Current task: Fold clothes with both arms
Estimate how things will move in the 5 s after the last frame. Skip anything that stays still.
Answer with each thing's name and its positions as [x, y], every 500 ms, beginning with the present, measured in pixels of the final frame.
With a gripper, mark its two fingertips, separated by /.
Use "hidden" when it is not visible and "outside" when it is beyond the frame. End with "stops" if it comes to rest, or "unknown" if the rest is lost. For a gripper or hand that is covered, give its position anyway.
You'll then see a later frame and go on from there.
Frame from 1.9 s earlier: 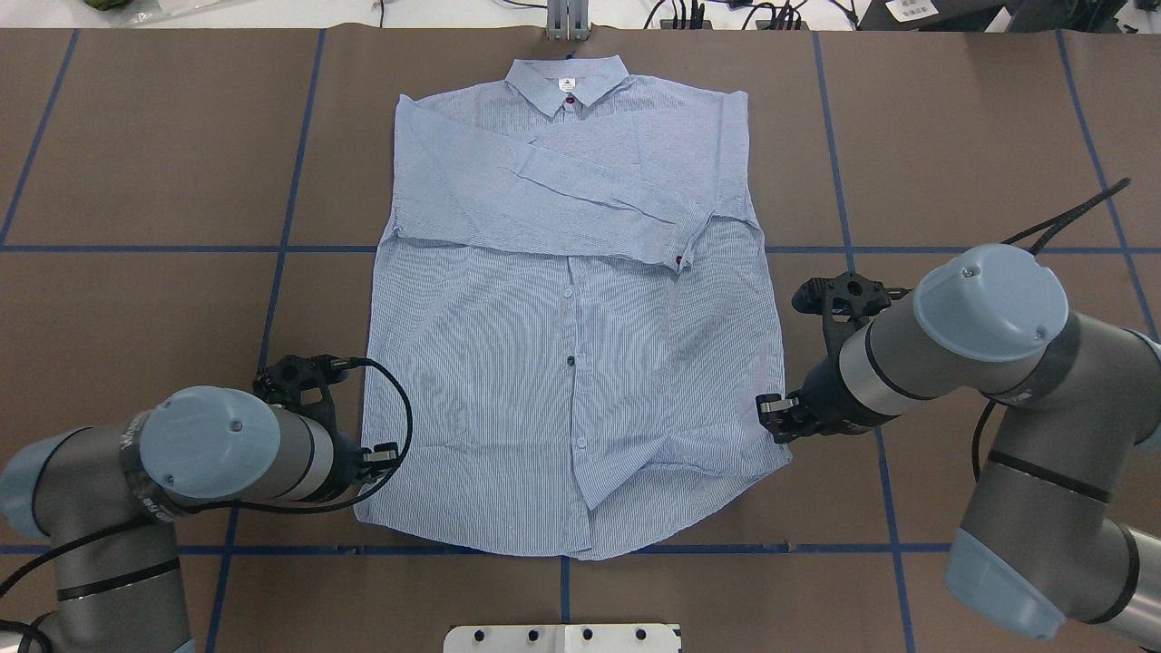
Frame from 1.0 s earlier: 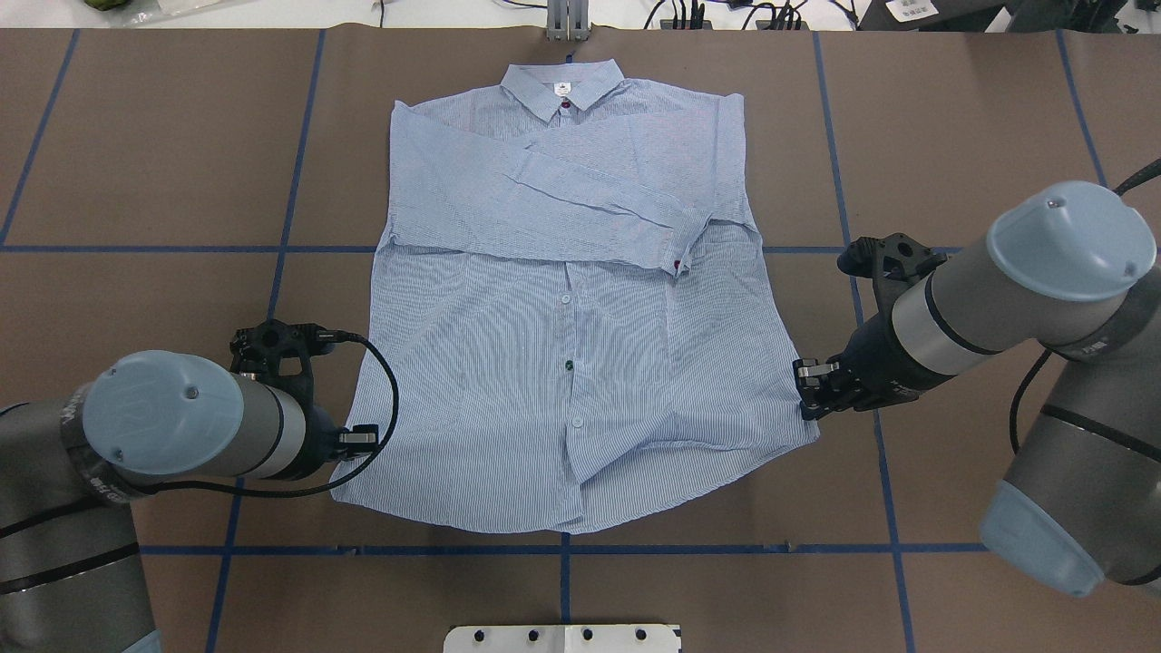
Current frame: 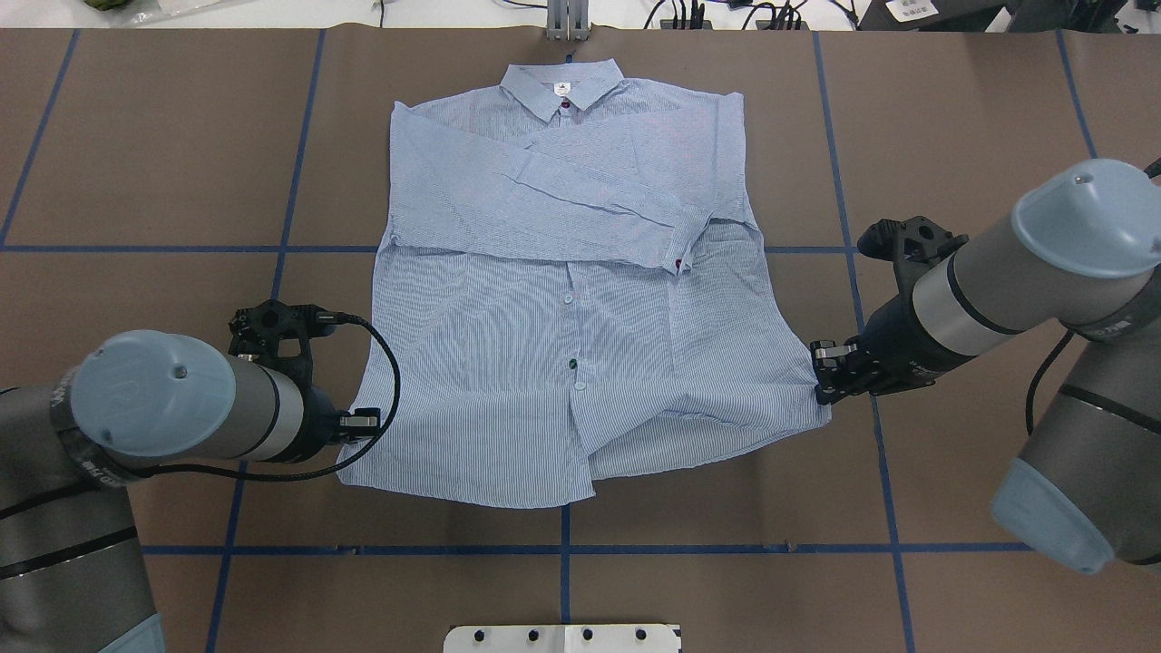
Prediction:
light blue striped shirt: [570, 298] [572, 302] [586, 338] [609, 394] [625, 447] [608, 443] [600, 389] [598, 359] [596, 345] stops
robot's left gripper: [353, 433]/[353, 433] [364, 446]/[364, 446] [365, 470]/[365, 470] [367, 529]/[368, 529] [374, 629]/[374, 629] [380, 616]/[380, 617] [391, 492]/[392, 492] [378, 400]/[378, 400] [389, 342]/[389, 342] [388, 290]/[388, 290] [386, 283]/[386, 283]
robot's right gripper: [820, 397]/[820, 397] [828, 391]/[829, 391] [864, 422]/[865, 422] [910, 487]/[911, 487] [945, 550]/[945, 550] [936, 495]/[936, 495] [905, 398]/[905, 398] [846, 309]/[847, 309] [800, 234]/[800, 234] [791, 216]/[791, 216] [787, 229]/[787, 229]

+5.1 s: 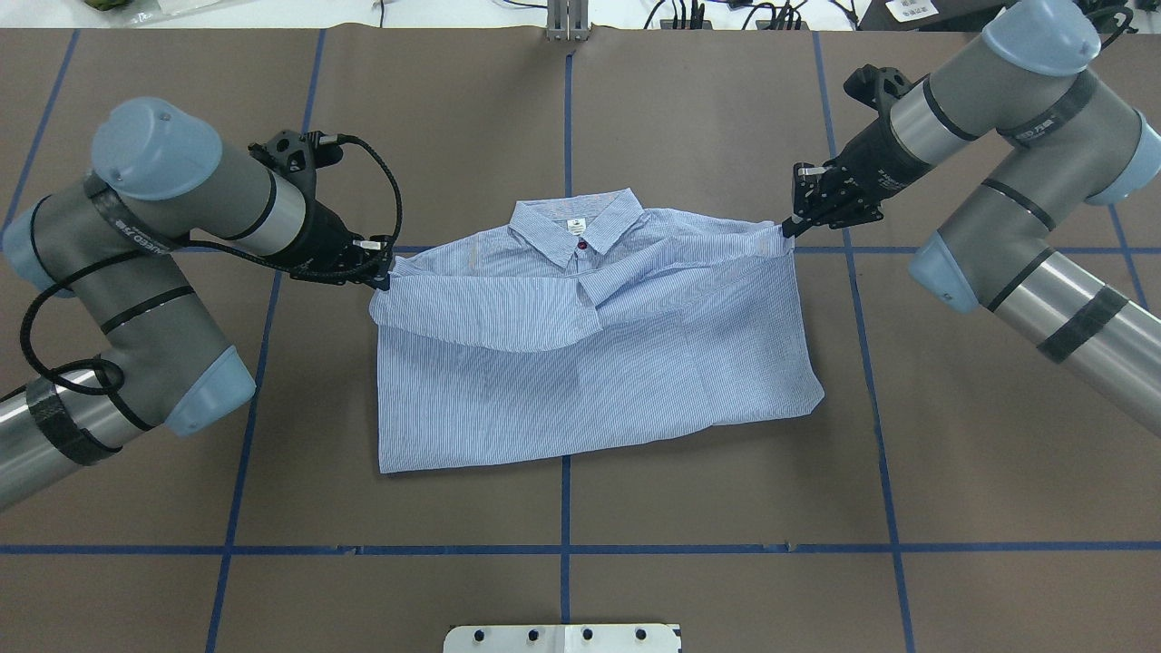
light blue striped shirt: [595, 336] [595, 336] [595, 336] [595, 336] [595, 336] [596, 336] [608, 347] [621, 358] [661, 401] [703, 447] [723, 471]
robot's left gripper: [385, 283]/[386, 283] [386, 282]/[386, 282] [361, 265]/[393, 258] [321, 244]/[384, 227] [322, 242]/[387, 225] [322, 241]/[387, 224] [322, 241]/[387, 224] [321, 240]/[386, 222] [323, 238]/[388, 221] [325, 236]/[390, 219] [334, 245]/[400, 229]
robot's right gripper: [785, 233]/[785, 233] [784, 239]/[785, 240] [782, 235]/[816, 248] [823, 290]/[878, 309] [787, 366]/[844, 375] [779, 387]/[833, 393] [791, 390]/[806, 392] [813, 414]/[814, 414] [862, 520]/[862, 520] [942, 643]/[943, 643] [934, 632]/[963, 631]

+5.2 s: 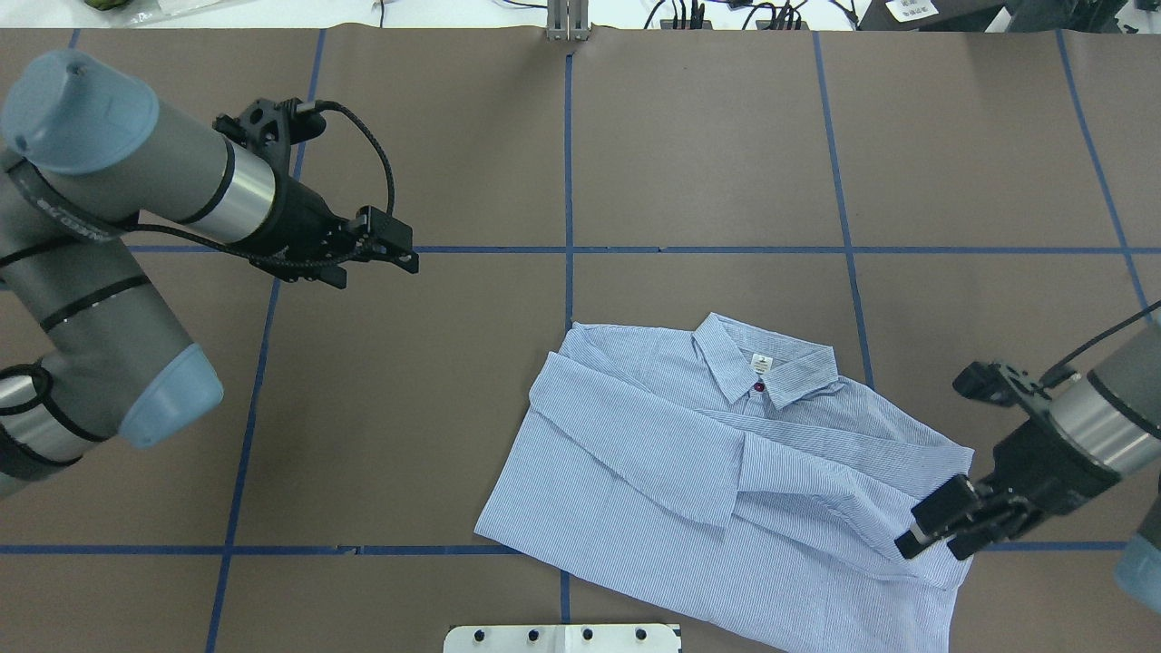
light blue striped shirt: [733, 483] [733, 483] [733, 483] [733, 483] [733, 483] [733, 483] [733, 483] [733, 483] [730, 479] [712, 461] [661, 413]
robot's left gripper: [349, 280]/[415, 267] [417, 424]/[486, 406] [449, 535]/[514, 510] [455, 544]/[515, 521] [469, 539]/[523, 517] [472, 533]/[522, 512] [472, 531]/[521, 511] [479, 529]/[515, 514] [499, 519]/[500, 518] [472, 412]/[473, 412] [464, 264]/[465, 263]
robot's right gripper: [903, 556]/[949, 558] [894, 386]/[940, 396] [912, 326]/[957, 341] [913, 322]/[958, 336] [913, 322]/[959, 337] [914, 322]/[959, 337] [914, 321]/[960, 336] [915, 321]/[960, 337] [919, 317]/[964, 333] [929, 304]/[974, 321] [928, 289]/[975, 307]

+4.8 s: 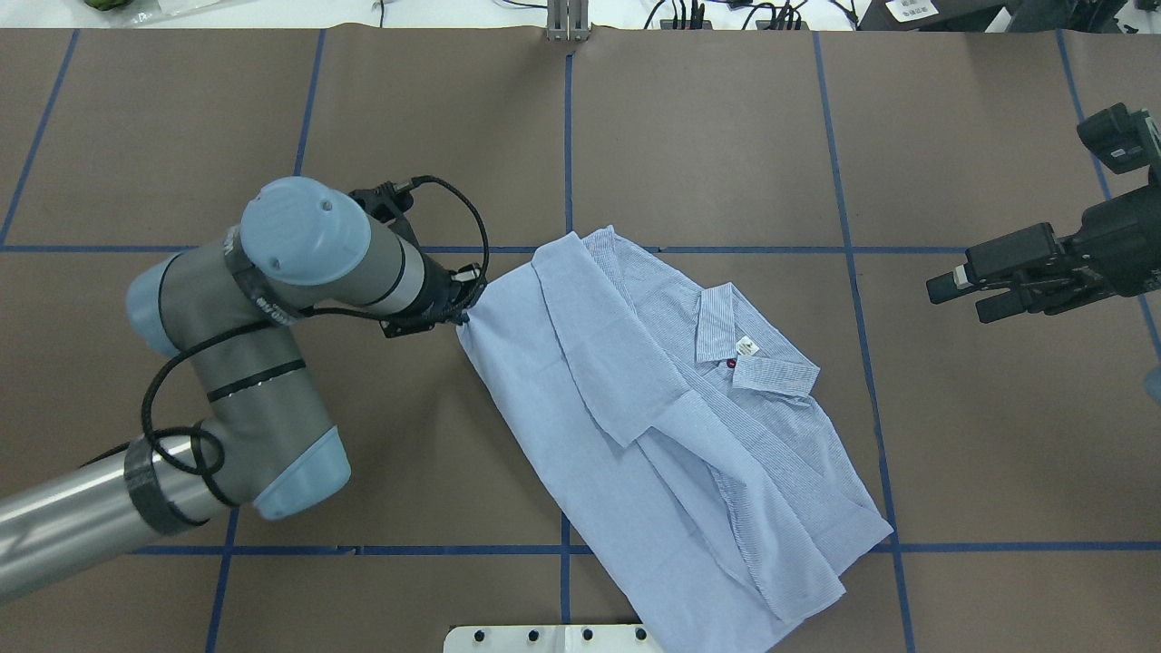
light blue striped shirt: [678, 434] [631, 377] [621, 358] [616, 343] [613, 334] stops
robot's left gripper: [462, 316]/[463, 316] [480, 191]/[481, 191] [516, 141]/[517, 140] [514, 134]/[515, 134] [479, 127]/[521, 98] [380, 159]/[432, 130] [317, 191]/[373, 165] [287, 211]/[344, 186] [280, 218]/[337, 193] stops
robot's right gripper: [929, 294]/[975, 312] [929, 285]/[976, 303] [933, 282]/[980, 301] [935, 280]/[981, 299] [927, 269]/[976, 287] [858, 271]/[915, 285] [727, 273]/[799, 281] [623, 281]/[697, 271] [565, 273]/[631, 253] [553, 306]/[610, 284] [570, 315]/[600, 303]

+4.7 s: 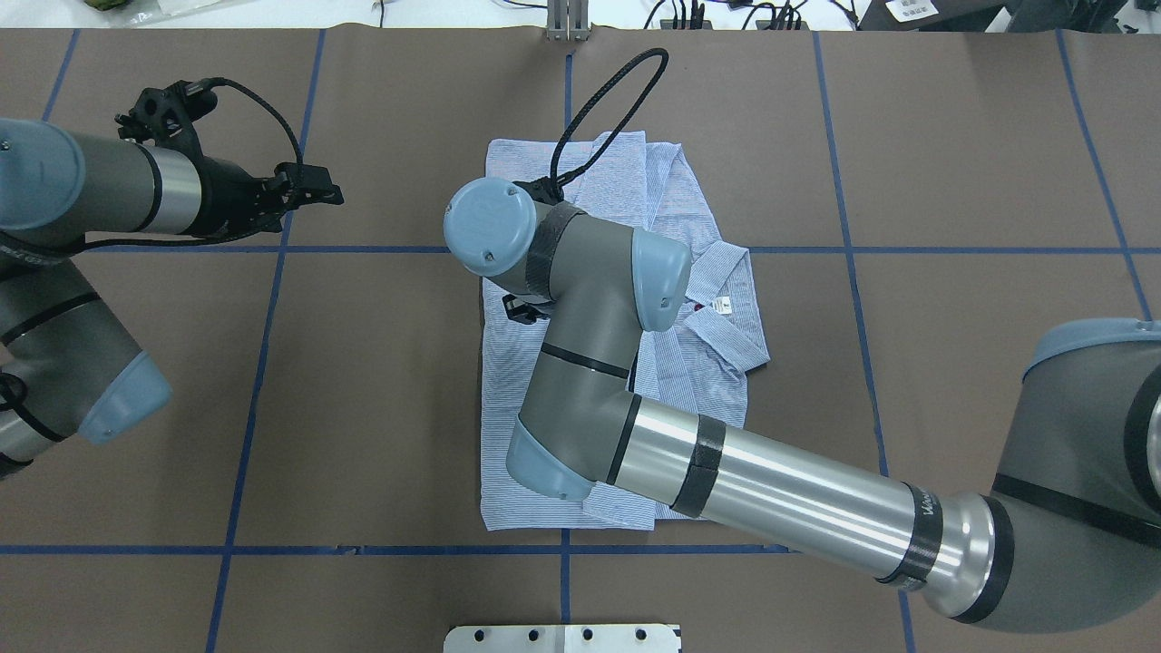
robot's left gripper: [282, 222]/[338, 197] [282, 223]/[339, 198] [283, 223]/[339, 198] [285, 221]/[342, 196] [289, 219]/[345, 194] [290, 219]/[346, 194] [297, 216]/[353, 189] [311, 209]/[366, 180] [314, 207]/[369, 178] [324, 200]/[380, 171] [332, 194]/[388, 164]
robot's right gripper: [559, 313]/[606, 294] [574, 314]/[595, 306] [564, 316]/[593, 304] [562, 318]/[599, 303] [583, 312]/[585, 311] [611, 301]/[612, 301] [698, 294]/[699, 294] [748, 290]/[757, 286] [718, 282]/[770, 259] [696, 292]/[757, 265] [703, 306]/[763, 280]

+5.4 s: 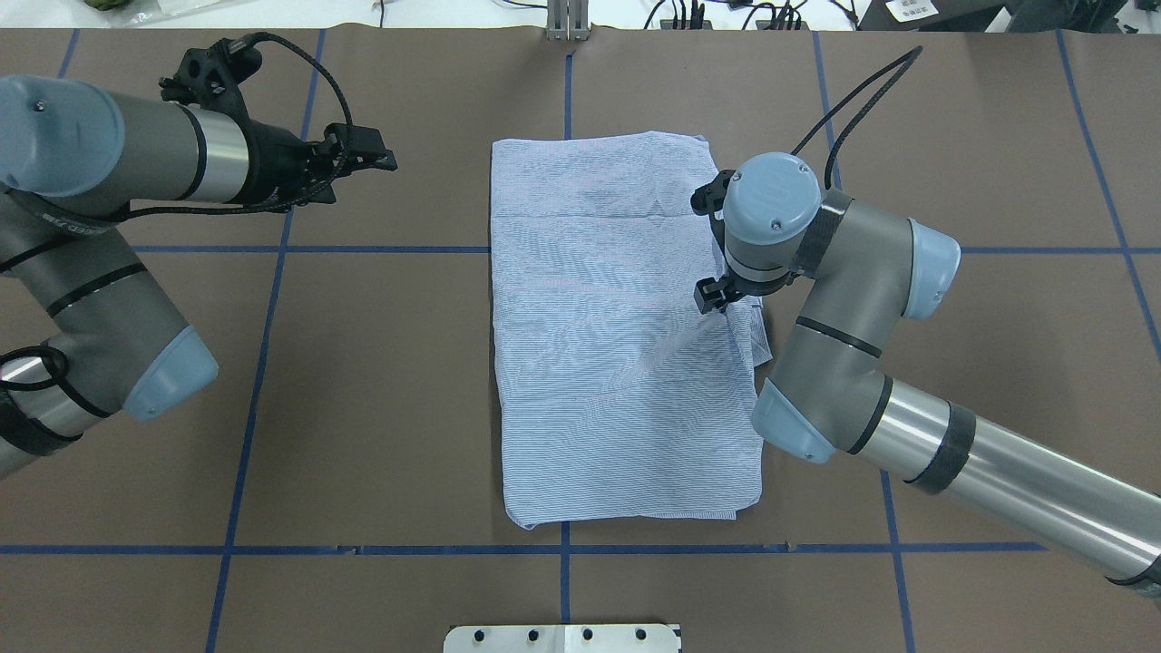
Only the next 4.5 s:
robot's left gripper: [335, 192]/[392, 162] [340, 189]/[396, 159] [340, 189]/[396, 158] [376, 241]/[433, 212] [450, 374]/[508, 345] [476, 455]/[536, 433] [493, 493]/[548, 474] [501, 495]/[544, 481] [507, 493]/[536, 483] [509, 493]/[532, 485]
robot's right gripper: [723, 305]/[783, 280] [757, 294]/[818, 268] [775, 295]/[836, 267] [758, 302]/[824, 277] [736, 310]/[808, 295] [726, 311]/[799, 300] stops

